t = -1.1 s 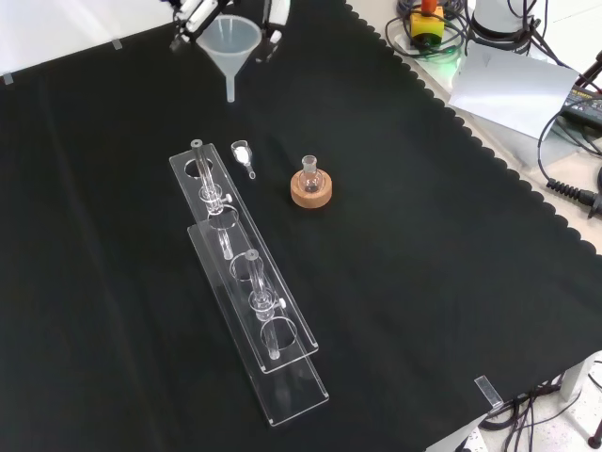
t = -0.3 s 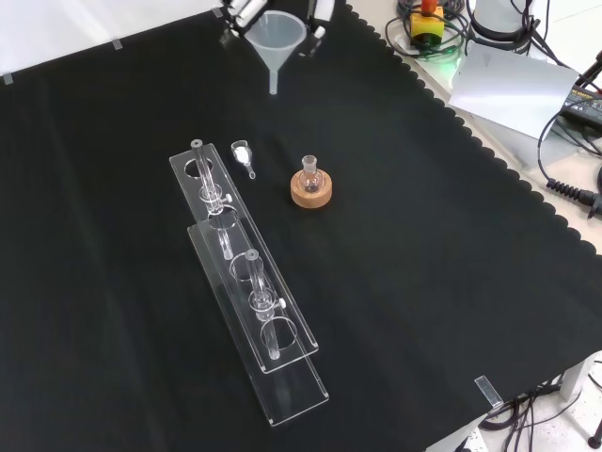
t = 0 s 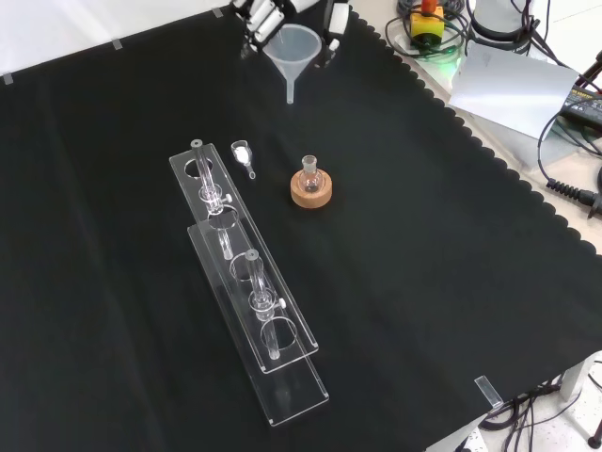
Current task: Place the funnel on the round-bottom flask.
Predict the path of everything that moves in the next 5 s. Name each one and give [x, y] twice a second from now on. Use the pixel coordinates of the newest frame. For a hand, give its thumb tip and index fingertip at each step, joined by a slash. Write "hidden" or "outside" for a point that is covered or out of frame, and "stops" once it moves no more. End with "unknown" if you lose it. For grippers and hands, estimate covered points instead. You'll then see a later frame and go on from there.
translucent plastic funnel: [292, 56] [300, 79] [303, 98] [305, 107] [306, 112] [304, 117] [304, 121] [306, 121] [306, 121] [307, 122] [310, 125]
white five-fingered robot hand: [320, 65]/[262, 52] [327, 88]/[271, 76] [329, 106]/[275, 95] [330, 115]/[277, 105] [331, 120]/[277, 111] [329, 123]/[277, 116] [328, 127]/[277, 120] [328, 130]/[277, 122] [327, 131]/[277, 123] [329, 131]/[278, 124] [333, 134]/[282, 128]

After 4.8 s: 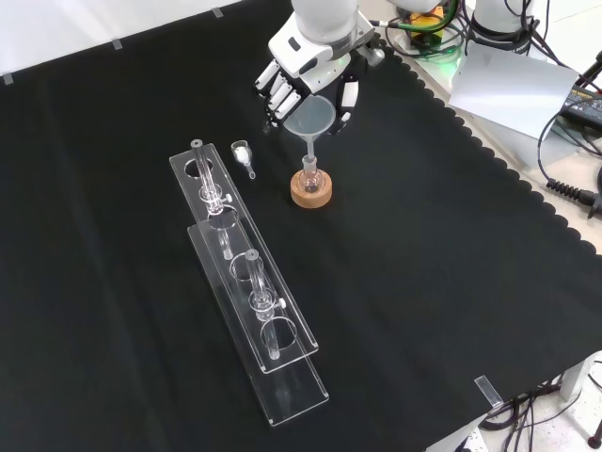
translucent plastic funnel: [309, 123] [311, 127] [309, 129] [308, 131] [308, 135] [308, 138] [309, 140] [309, 142] [308, 140] stops
white five-fingered robot hand: [332, 133]/[281, 126] [334, 136]/[283, 130] [332, 138]/[281, 133] [331, 140]/[280, 135] [331, 144]/[280, 140] [332, 147]/[280, 144] [333, 148]/[280, 146] [334, 149]/[281, 148] [332, 148]/[280, 147] [331, 144]/[277, 142] [332, 140]/[274, 137]

